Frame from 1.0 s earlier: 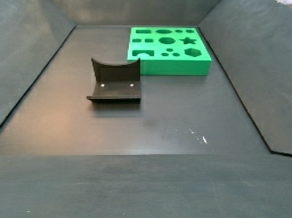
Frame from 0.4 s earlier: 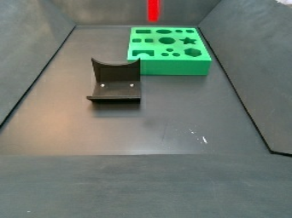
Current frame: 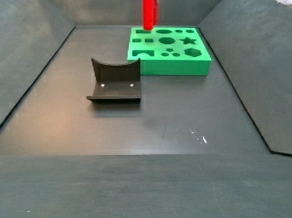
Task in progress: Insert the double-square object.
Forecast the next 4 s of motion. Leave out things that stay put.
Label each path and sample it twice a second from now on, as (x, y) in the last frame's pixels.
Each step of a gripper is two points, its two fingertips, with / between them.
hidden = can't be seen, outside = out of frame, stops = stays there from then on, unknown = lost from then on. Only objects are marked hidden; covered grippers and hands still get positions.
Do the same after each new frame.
red double-square piece: (150, 10) (138, 16) (133, 20) (137, 22) (142, 22) (140, 22) (141, 23) (142, 28) (143, 40)
robot gripper: (158, 5)/(149, 4) (148, 15)/(140, 13) (143, 19)/(136, 16) (146, 22)/(141, 19) (150, 22)/(148, 19) (147, 23)/(147, 20) (147, 24)/(147, 21) (150, 30)/(149, 27) (150, 41)/(150, 37)

